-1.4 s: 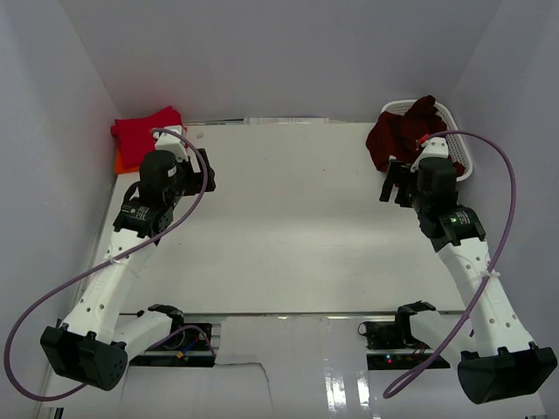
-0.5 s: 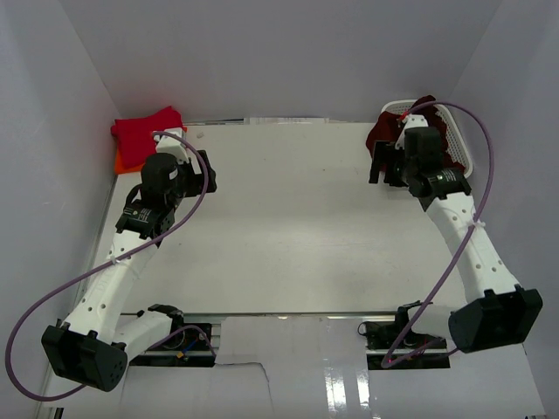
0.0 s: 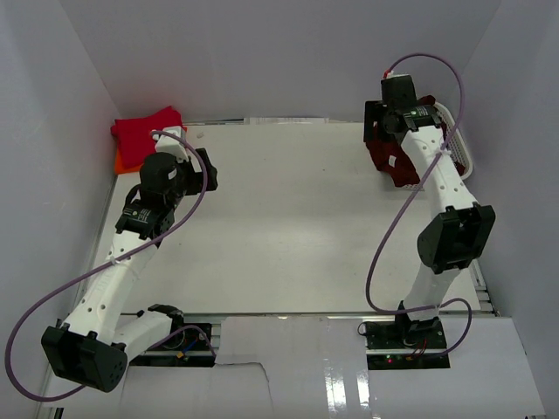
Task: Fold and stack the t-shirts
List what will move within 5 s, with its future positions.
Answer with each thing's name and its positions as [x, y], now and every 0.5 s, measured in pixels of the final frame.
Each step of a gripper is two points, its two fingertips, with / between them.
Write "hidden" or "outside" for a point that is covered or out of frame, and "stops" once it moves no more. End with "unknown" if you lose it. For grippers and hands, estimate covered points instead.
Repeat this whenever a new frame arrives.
robot's left gripper: [184, 173]/[215, 170] [190, 177]/[220, 175] [193, 178]/[223, 176] [193, 179]/[223, 177] [194, 179]/[223, 177] stops
robot's right gripper: [374, 137]/[405, 136] [368, 144]/[392, 144] [376, 147]/[398, 146] [386, 154]/[403, 154] [391, 156]/[400, 156] [393, 156]/[397, 156] [390, 156]/[401, 157] [391, 156]/[403, 156] [389, 167]/[401, 167] [391, 174]/[404, 175] [394, 181]/[403, 180]

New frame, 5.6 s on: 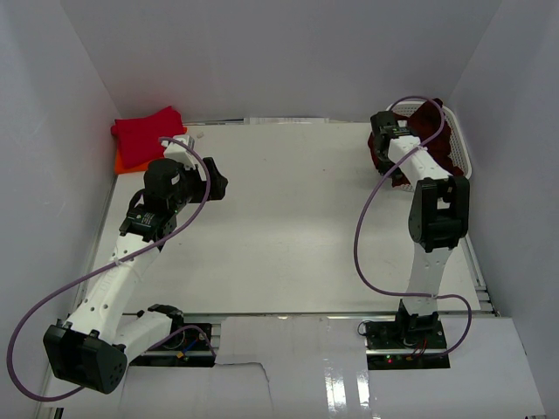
dark maroon t-shirt: [414, 144] [407, 137] [381, 146] [354, 180] [363, 217] [369, 242] [369, 242] [369, 242] [369, 242] [368, 242] [356, 234]
robot's left gripper: [197, 181]/[227, 180] [197, 181]/[227, 180] [198, 182]/[227, 180] [198, 182]/[227, 180] [199, 182]/[228, 180] [199, 181]/[228, 180] [200, 181]/[228, 180] [192, 182]/[222, 179] [185, 179]/[214, 173] stops
robot's right gripper: [398, 176]/[399, 176] [400, 137]/[401, 137] [357, 99]/[358, 98] [346, 127]/[346, 126] [385, 153]/[388, 151] [402, 185]/[438, 178] [350, 221]/[375, 211] [330, 233]/[348, 224] [314, 240]/[329, 231] [312, 240]/[325, 233] [311, 226]/[312, 226]

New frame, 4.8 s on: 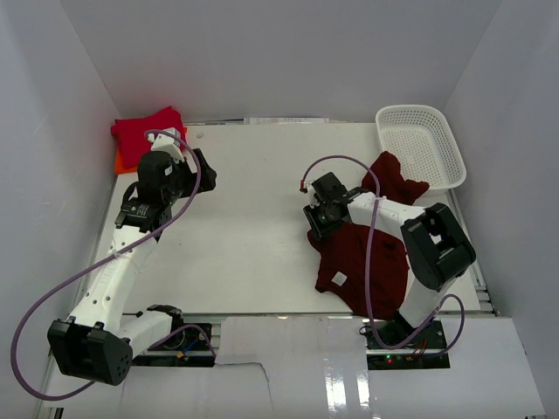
dark maroon t-shirt: [368, 241] [339, 225] [300, 200] [297, 204] [297, 208] [299, 210] [302, 212] [302, 212] [299, 206] [299, 206] [300, 216]
white perforated plastic basket: [420, 148] [420, 148] [408, 154] stops
robot's left gripper: [185, 178]/[214, 173] [185, 178]/[214, 172] [184, 178]/[214, 172] [207, 182]/[232, 183] [235, 182]/[250, 191] [238, 183]/[253, 194] [250, 185]/[258, 192] [257, 190]/[257, 190] [250, 173]/[250, 173] [235, 117]/[235, 117] [226, 66]/[226, 66]
robot's right gripper: [315, 237]/[321, 234] [290, 183]/[291, 183] [267, 138]/[268, 137] [264, 151]/[265, 151] [265, 157]/[266, 156] [270, 161]/[271, 161] [274, 167]/[275, 166] [275, 166]/[276, 165] [296, 148]/[323, 135] [338, 163]/[366, 158] [348, 165]/[376, 162]

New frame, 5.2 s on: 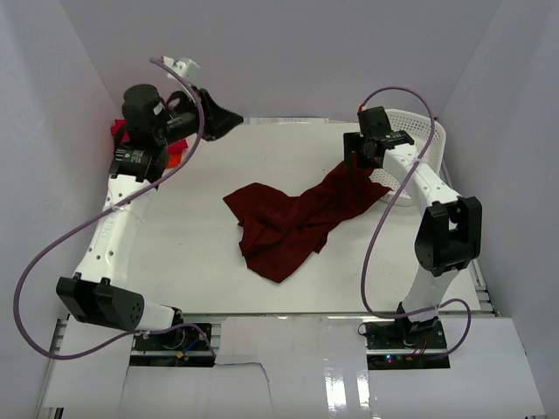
dark maroon t-shirt: [300, 216] [302, 215] [302, 215] [302, 215] [310, 216] [307, 203] [296, 190] [255, 196] [249, 197] stops
white perforated plastic basket: [406, 156] [406, 156] [406, 156] [406, 156] [407, 153] [411, 151] [416, 151] [419, 150] [426, 151] stops
robot's left gripper: [236, 115]/[242, 117] [256, 185]/[266, 189] [271, 216]/[284, 224] [259, 230]/[277, 237] [265, 235]/[277, 241] [269, 233]/[269, 233] [213, 180]/[213, 180] [200, 173]/[200, 173] [207, 175]/[207, 175] [211, 176]/[211, 176] [218, 178]/[218, 178]
robot's right gripper: [352, 166]/[381, 164] [354, 153]/[381, 153] [358, 145]/[382, 147] [361, 136]/[372, 137] [366, 138]/[369, 138] [368, 138]/[371, 138] [376, 139]/[379, 139] [379, 139]/[382, 139] [390, 138]/[393, 138] [381, 126]/[408, 124] [341, 129]/[367, 123]

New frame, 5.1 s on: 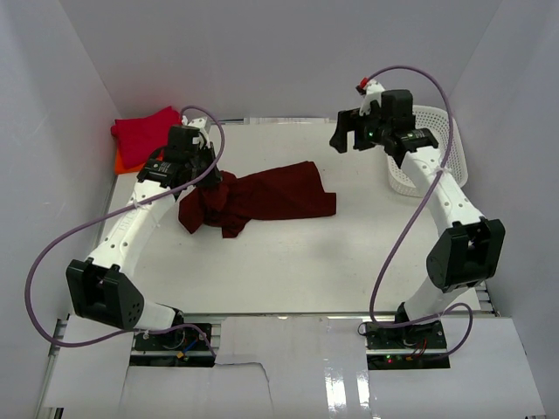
dark maroon t-shirt: [252, 197] [258, 197] [259, 197] [259, 197] [259, 198] [261, 201] [265, 213] [281, 229] [303, 235] [311, 248] [311, 248]
robot's left gripper: [221, 177]/[221, 177] [216, 183]/[216, 183] [209, 179]/[209, 179] [208, 183]/[208, 183] [209, 183]/[209, 183] [219, 188]/[219, 188] [247, 242]/[247, 242] [321, 272]/[321, 272] [343, 274]/[345, 275] [332, 269]/[347, 277] [324, 257]/[340, 264]
robot's right gripper: [332, 141]/[357, 134] [314, 179]/[336, 172] [301, 190]/[320, 184] [299, 167]/[318, 161] [310, 179]/[311, 179] [309, 184]/[309, 183] [293, 168]/[294, 167] [281, 169]/[282, 169] [280, 169]/[287, 168] [289, 155]/[301, 154] [294, 128]/[310, 125]

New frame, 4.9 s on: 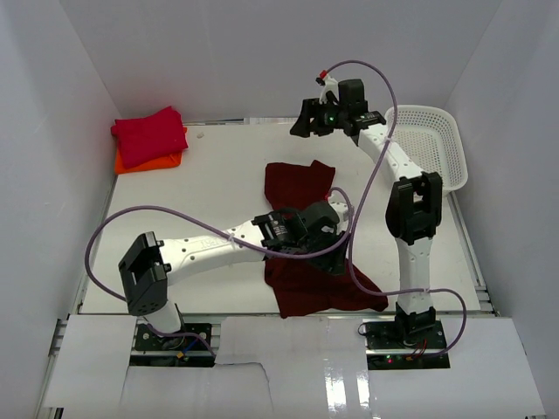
dark maroon t-shirt: [311, 248] [311, 248] [311, 248] [311, 248] [311, 248] [311, 248] [310, 245] [308, 237] [301, 214] [293, 178] [294, 182]
robot's left gripper: [328, 263]/[344, 271] [269, 205]/[286, 207] [262, 174]/[277, 174] [265, 167]/[278, 168] [260, 175]/[272, 175] [262, 176]/[272, 177] [269, 176]/[277, 176] [271, 175]/[271, 175] [232, 139]/[232, 139] [211, 118]/[211, 118] [192, 130]/[192, 130]
robot's right gripper: [292, 130]/[307, 127] [332, 136]/[352, 133] [310, 201]/[332, 190] [324, 244]/[347, 236] [335, 259]/[360, 255] [339, 274]/[364, 274] [351, 288]/[353, 288] [354, 276]/[355, 276] [358, 243]/[359, 243] [366, 174]/[366, 174] [367, 184]/[368, 184]

